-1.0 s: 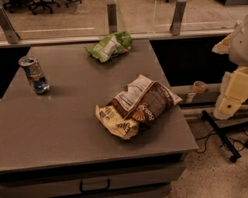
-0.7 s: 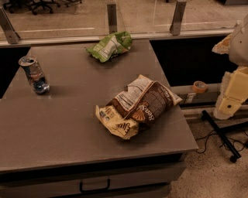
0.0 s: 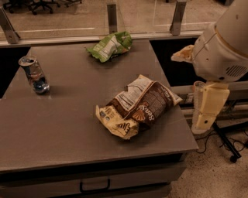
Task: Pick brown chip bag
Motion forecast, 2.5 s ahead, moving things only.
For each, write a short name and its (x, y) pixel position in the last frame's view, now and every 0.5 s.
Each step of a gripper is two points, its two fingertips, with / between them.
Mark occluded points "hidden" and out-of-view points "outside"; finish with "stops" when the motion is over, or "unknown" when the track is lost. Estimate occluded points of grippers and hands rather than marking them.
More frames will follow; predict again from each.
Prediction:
brown chip bag: (137, 107) (137, 107) (137, 107) (137, 103) (136, 99) (136, 97)
robot gripper: (172, 58)/(196, 132) (141, 69)/(172, 141) (123, 75)/(155, 142) (125, 83)/(147, 131) (126, 91)/(139, 120) (127, 97)/(134, 113)

